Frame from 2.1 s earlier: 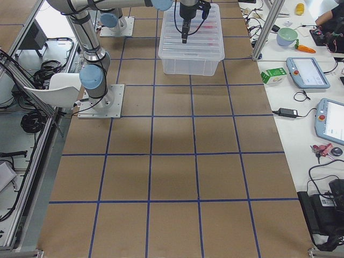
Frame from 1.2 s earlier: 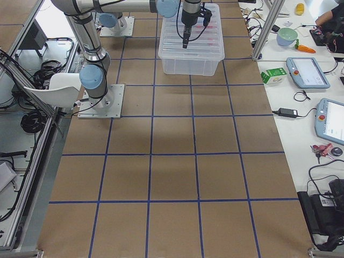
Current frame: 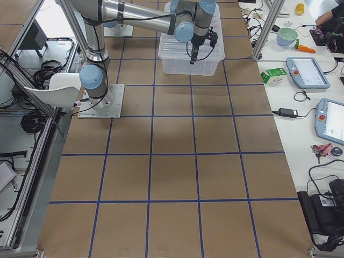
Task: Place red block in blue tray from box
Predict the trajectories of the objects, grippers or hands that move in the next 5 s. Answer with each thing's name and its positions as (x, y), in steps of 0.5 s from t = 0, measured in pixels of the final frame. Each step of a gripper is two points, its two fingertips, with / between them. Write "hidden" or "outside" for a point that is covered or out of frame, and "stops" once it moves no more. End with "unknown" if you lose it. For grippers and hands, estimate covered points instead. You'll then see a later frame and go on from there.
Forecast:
clear plastic box lid: (191, 30) (191, 30) (191, 31) (191, 32) (191, 33) (192, 35) (192, 39) (192, 43) (192, 47) (192, 48) (192, 49)
robot's right gripper: (193, 53)/(192, 64) (193, 56)/(192, 66) (193, 57)/(193, 68) (193, 58)/(194, 69) (194, 61)/(195, 72) (195, 65)/(197, 76) (196, 69)/(198, 81) (197, 74)/(199, 86) (197, 78)/(200, 90) (196, 81)/(200, 93) (197, 74)/(200, 87)

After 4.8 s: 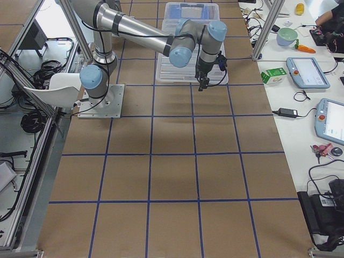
robot's left gripper: outside outside/(182, 1) (184, 4)/(183, 11) (182, 12)/(182, 19) (183, 15)/(184, 22) (184, 19)/(185, 26) (184, 21)/(185, 28) (184, 23)/(185, 30) (185, 25)/(186, 31) (185, 25)/(186, 32) (186, 28)/(186, 31)
robot's right gripper: (197, 78)/(200, 90) (198, 66)/(200, 78) (199, 58)/(201, 70) (199, 57)/(200, 69) stops

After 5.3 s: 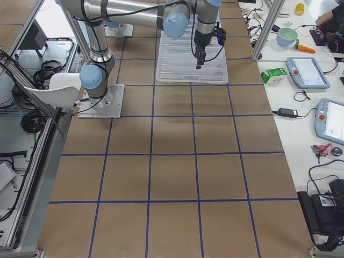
clear plastic box lid: (192, 49) (192, 49) (192, 49) (192, 49) (192, 49) (192, 49) (192, 49) (192, 49) (192, 47) (192, 42) (192, 37)
robot's left gripper: (187, 27)/(187, 29) (187, 18)/(187, 20) outside/(185, 2) outside outside (190, 6)/(190, 8) (190, 8)/(190, 11) outside/(189, 4) outside outside outside
robot's right gripper: (197, 57)/(198, 69) (197, 57)/(198, 69) (197, 57)/(198, 69) (197, 57)/(198, 69) (197, 57)/(198, 69) (197, 59)/(198, 71) (195, 74)/(195, 86) (191, 86)/(190, 98) (189, 85)/(188, 97) (193, 76)/(194, 88) (194, 69)/(195, 80)

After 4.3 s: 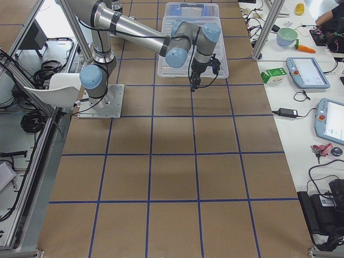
clear plastic box lid: (192, 45) (192, 39) (192, 34) (192, 32) stops
robot's right gripper: (192, 80)/(192, 91) (194, 72)/(194, 83) (194, 66)/(195, 77) (193, 63)/(194, 73) (194, 61)/(194, 72) (198, 52)/(199, 63) (194, 38)/(194, 49) (190, 35)/(189, 47) stops

